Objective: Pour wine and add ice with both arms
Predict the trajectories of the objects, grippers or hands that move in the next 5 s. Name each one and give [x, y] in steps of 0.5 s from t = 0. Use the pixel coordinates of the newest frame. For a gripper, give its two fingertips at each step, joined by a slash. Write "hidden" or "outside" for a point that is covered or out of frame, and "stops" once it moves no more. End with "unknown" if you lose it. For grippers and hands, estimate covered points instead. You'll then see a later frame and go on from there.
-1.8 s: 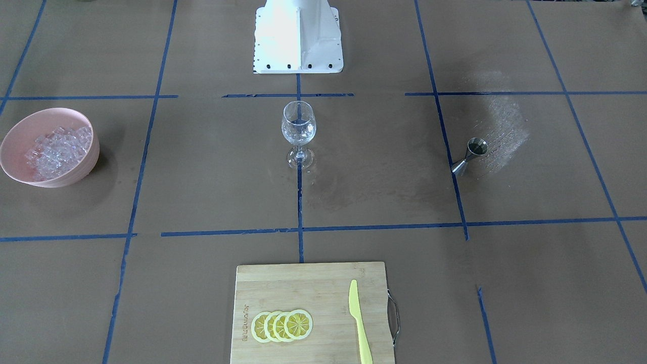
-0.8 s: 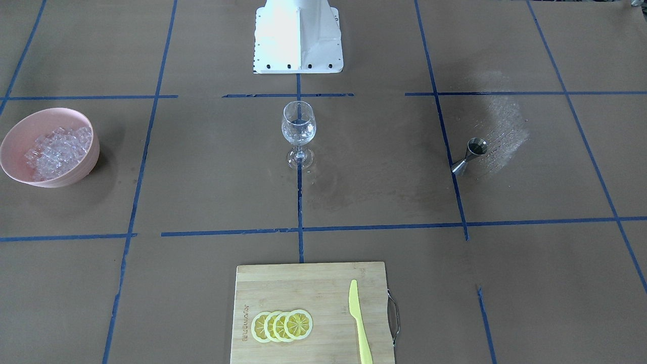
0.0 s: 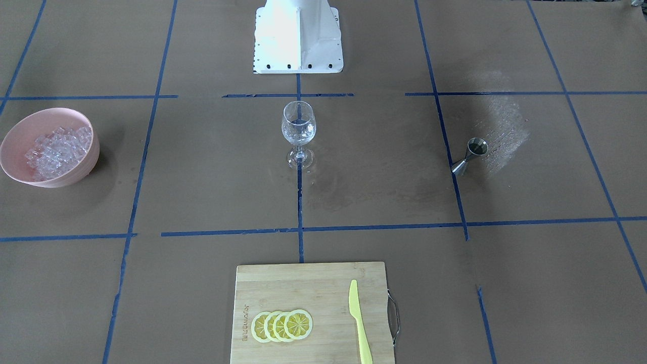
robot's left gripper: outside outside/[614, 149] [549, 159]/[507, 145] [534, 146]/[492, 138] [521, 139]/[482, 136] [509, 139]/[472, 138] [501, 150]/[465, 150] [492, 157]/[458, 158] [482, 157]/[455, 157] [479, 157]/[452, 157] [475, 158]/[449, 157]

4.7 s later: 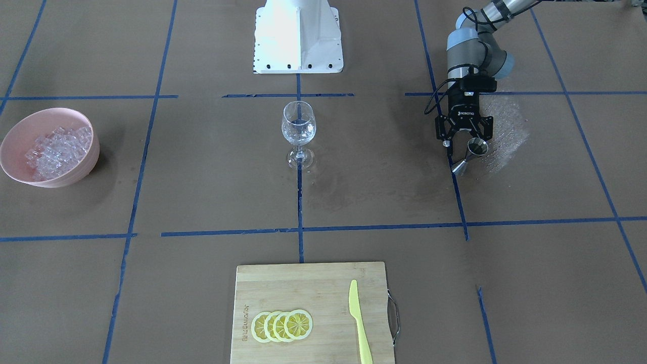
robot's left gripper: [478, 157]/[451, 156] [474, 159]/[448, 157] [485, 163]/[458, 162] [487, 164]/[459, 163] [481, 164]/[454, 163] [479, 165]/[455, 165] [479, 166]/[458, 165] [479, 166]/[460, 165] [475, 166]/[466, 166] [479, 162]/[470, 162] [482, 160]/[474, 159]

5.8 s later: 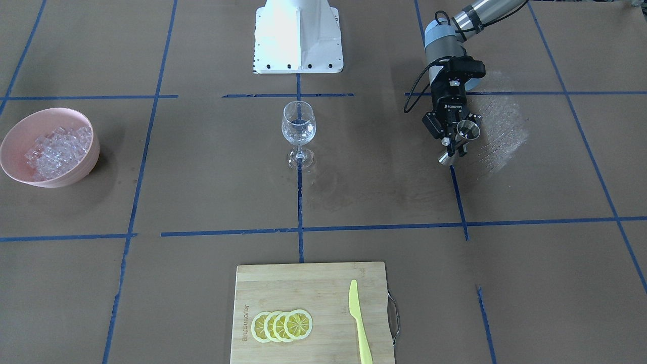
steel jigger: [459, 142] [451, 138] [443, 134] [435, 130] [411, 114] [380, 102] [345, 94] [338, 99] [332, 104] stops
robot's left gripper: [463, 155]/[453, 155] [449, 154]/[440, 154] [440, 150]/[432, 148] [437, 145]/[428, 143] [422, 131]/[412, 131] [380, 113]/[370, 114] [353, 108]/[344, 110] [345, 111]/[337, 113] [340, 117]/[332, 120] stops

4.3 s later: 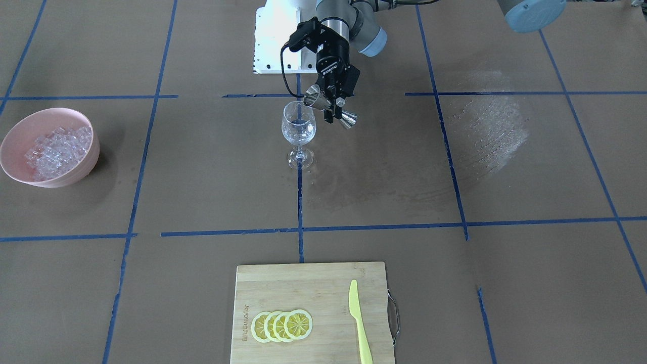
steel jigger: [330, 107] [332, 107] [334, 106] [335, 105] [334, 102] [333, 96] [337, 91] [347, 89] [357, 88] [369, 91] [391, 93]
robot's left gripper: [337, 119]/[331, 122] [338, 118]/[333, 123] [340, 116]/[336, 121] [341, 114]/[339, 119] [340, 111]/[338, 117] [338, 102]/[338, 108] [338, 99]/[338, 105] [353, 96]/[349, 103] [362, 97]/[356, 102] [374, 104]/[366, 107] [402, 109]/[393, 110]

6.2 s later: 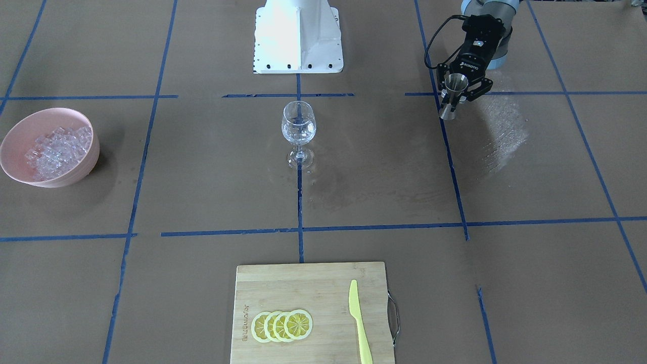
steel jigger: [453, 95] [462, 114] [470, 132] [470, 143] [472, 150] stops
robot's left gripper: [451, 110]/[443, 107] [456, 125]/[449, 121] [466, 147]/[458, 144] [468, 157]/[459, 154] [468, 162]/[460, 159] [472, 166]/[464, 164] [472, 167]/[464, 164] [471, 167]/[463, 165] [469, 168]/[462, 166] [468, 169]/[460, 167] [482, 169]/[464, 165]

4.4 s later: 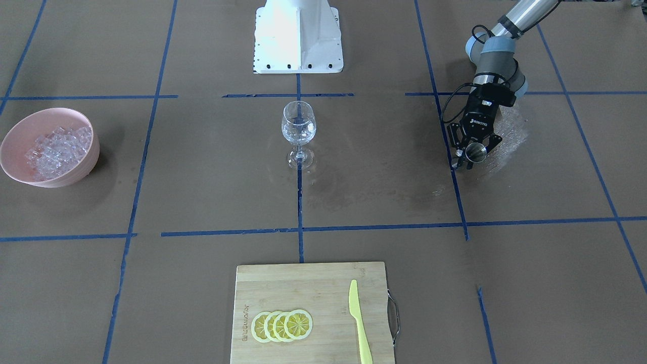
robot's left gripper: [468, 169]/[460, 167] [477, 170]/[464, 166] [488, 168]/[466, 163] [489, 166]/[458, 158] [487, 163]/[452, 154] [490, 153]/[453, 144] [501, 151]/[461, 141] [553, 187]/[505, 176] outside/[613, 207] outside outside

